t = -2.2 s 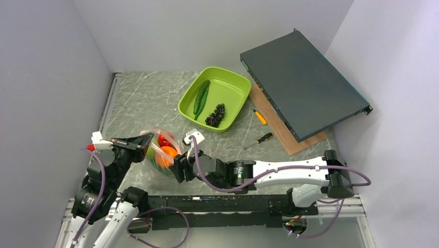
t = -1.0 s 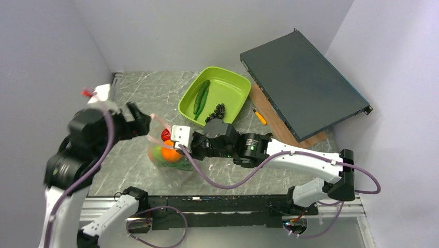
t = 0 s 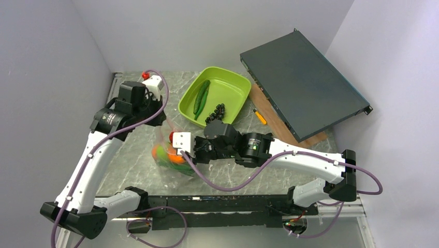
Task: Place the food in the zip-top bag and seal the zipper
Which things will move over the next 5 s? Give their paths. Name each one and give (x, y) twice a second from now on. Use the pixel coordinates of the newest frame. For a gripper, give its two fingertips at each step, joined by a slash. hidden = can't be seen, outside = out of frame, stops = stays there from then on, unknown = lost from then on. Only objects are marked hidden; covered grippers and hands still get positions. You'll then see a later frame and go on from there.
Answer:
clear zip-top bag of food: (174, 150) (168, 147) (163, 150) (160, 154) (159, 155) (161, 155) (174, 156) (177, 157) (176, 157) (177, 159) (181, 160)
robot's left gripper: (165, 117)/(166, 117) (145, 120)/(145, 120) (137, 131)/(137, 131) (137, 133)/(137, 133) (137, 133)/(137, 133) (132, 136)/(135, 134) (153, 114)/(166, 121) (192, 128)/(197, 143) (199, 134)/(202, 141) (198, 138)/(199, 139) (181, 144)/(181, 145)
robot's right gripper: (183, 155)/(183, 153) (198, 151)/(199, 148) (198, 164)/(205, 145) (197, 157)/(203, 139) (196, 165)/(199, 148) (189, 150)/(189, 150) (191, 139)/(191, 138) (195, 146)/(195, 146) (196, 146)/(196, 146) (197, 145)/(196, 145) (209, 148)/(208, 141)

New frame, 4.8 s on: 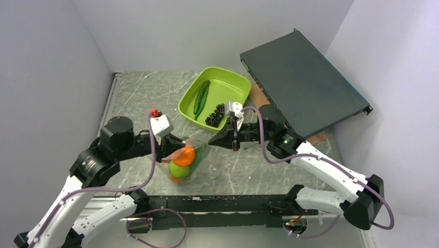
clear zip-top bag of food: (182, 160) (180, 160) (177, 162) (177, 163) (177, 163) (177, 163) (178, 163) (193, 160) (194, 154) (181, 147) (147, 109)
robot's left gripper: (185, 143)/(185, 144) (191, 143)/(191, 144) (191, 145)/(191, 146) (190, 140)/(192, 147) (192, 143)/(192, 143) (193, 144)/(193, 144) (190, 146)/(190, 146) (173, 150)/(173, 150) (161, 149)/(161, 149) (121, 140)/(143, 145) (102, 151)/(120, 154)
robot's right gripper: (208, 143)/(208, 142) (205, 154)/(200, 137) (193, 149)/(193, 149) (193, 149)/(192, 149) (193, 150)/(192, 148) (191, 149)/(191, 148) (198, 143)/(198, 142) (217, 131)/(217, 131) (225, 128)/(225, 128) (188, 130)/(188, 130) (150, 92)/(150, 91)

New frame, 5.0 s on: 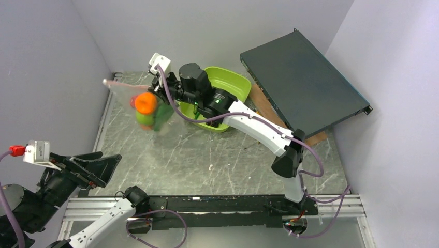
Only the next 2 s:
clear zip-top bag of food: (143, 105) (143, 139) (146, 153) stops
robot's left gripper: (102, 152)/(120, 154) (103, 156)/(118, 158) (106, 159)/(122, 160) (104, 153)/(119, 154) (96, 145)/(111, 146)
robot's right gripper: (149, 90)/(149, 89) (138, 165)/(138, 165) (157, 175)/(162, 157) (216, 116)/(240, 98) (278, 92)/(307, 86)

